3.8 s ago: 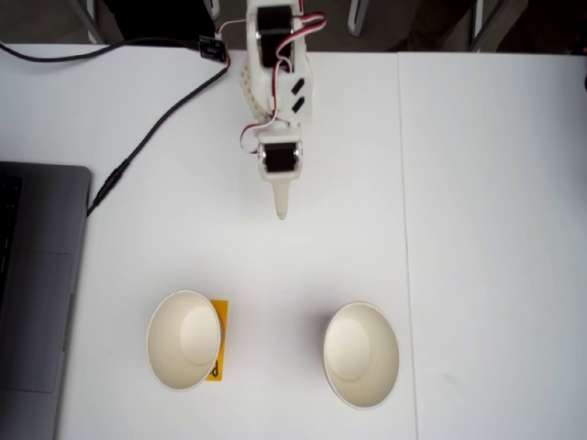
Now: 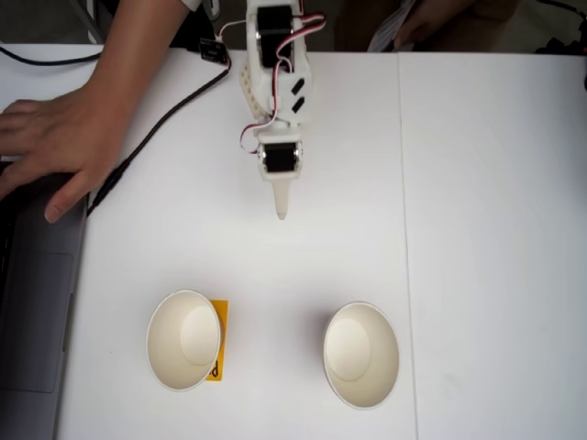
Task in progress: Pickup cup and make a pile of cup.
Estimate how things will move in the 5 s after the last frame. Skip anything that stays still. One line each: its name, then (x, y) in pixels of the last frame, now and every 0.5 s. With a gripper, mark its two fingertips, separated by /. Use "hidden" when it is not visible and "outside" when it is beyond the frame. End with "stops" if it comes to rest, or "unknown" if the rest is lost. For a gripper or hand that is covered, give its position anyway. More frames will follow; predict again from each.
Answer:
white robot gripper: (282, 218)/(282, 214) (282, 218)/(282, 214) (282, 218)/(282, 214) (282, 218)/(282, 214) (282, 218)/(282, 214) (278, 223)/(278, 218) (262, 247)/(262, 242) (228, 294)/(233, 282) (166, 346)/(192, 301) (158, 346)/(189, 283) (172, 339)/(198, 274)

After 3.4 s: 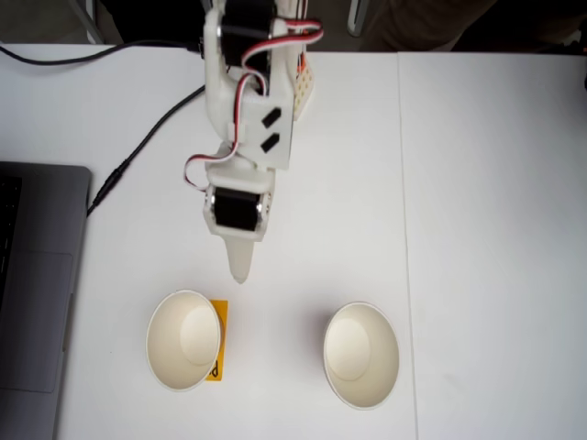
white robot gripper: (240, 282)/(241, 277) (179, 339)/(198, 303) (153, 350)/(187, 288) (172, 339)/(197, 274) (171, 335)/(196, 271) (163, 342)/(188, 279) (166, 356)/(190, 291) (180, 360)/(200, 294) (185, 356)/(204, 291) (180, 352)/(200, 288) (170, 345)/(192, 289)

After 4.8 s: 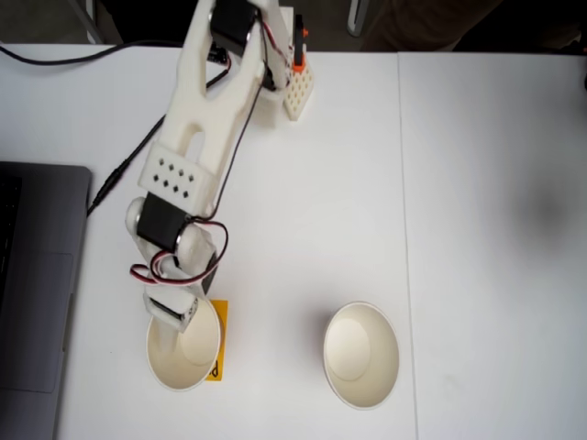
paper cup with yellow note: (184, 340) (184, 340) (184, 341) (181, 334) (170, 343) (201, 356) (242, 371) (304, 350) (365, 317) (389, 295) (379, 291)
white robot gripper: (166, 351)/(191, 288) (175, 337)/(193, 290) (184, 323)/(196, 293) (194, 302)/(196, 293) (177, 318)/(180, 311) (207, 329)/(209, 322) (249, 339)/(249, 331) (301, 308)/(301, 302) (350, 279)/(348, 274) (371, 263)/(368, 257) (365, 257)/(362, 251)

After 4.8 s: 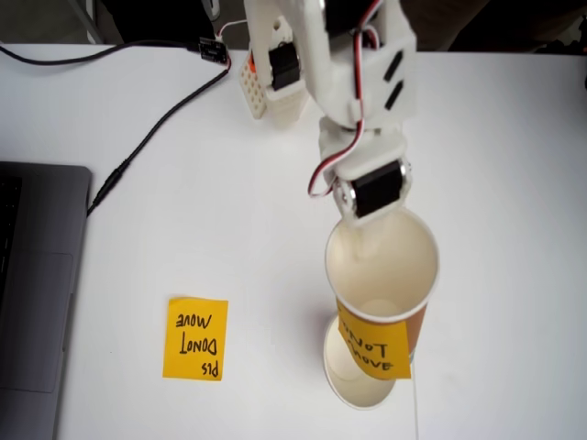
paper cup with yellow note: (382, 289) (376, 294) (373, 299) (379, 313) (374, 335) (365, 337) (372, 327) (374, 318) (370, 314) (369, 331) (369, 343)
white robot gripper: (367, 257)/(364, 250) (362, 258)/(359, 252) (359, 260)/(356, 254) (364, 276)/(361, 269) (359, 299)/(357, 292) (351, 298)/(349, 291) (358, 289)/(355, 282) (361, 282)/(358, 276) (358, 280)/(355, 272) (371, 317)/(355, 272) (373, 356)/(350, 278)

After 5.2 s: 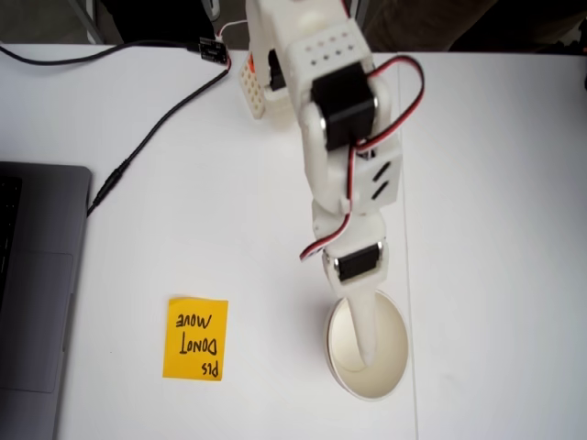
white robot gripper: (369, 365)/(347, 281) (282, 372)/(283, 285) (268, 309)/(270, 250) (271, 266)/(272, 231) (272, 235)/(272, 229) (272, 219)/(272, 214) (280, 209)/(280, 205) stops

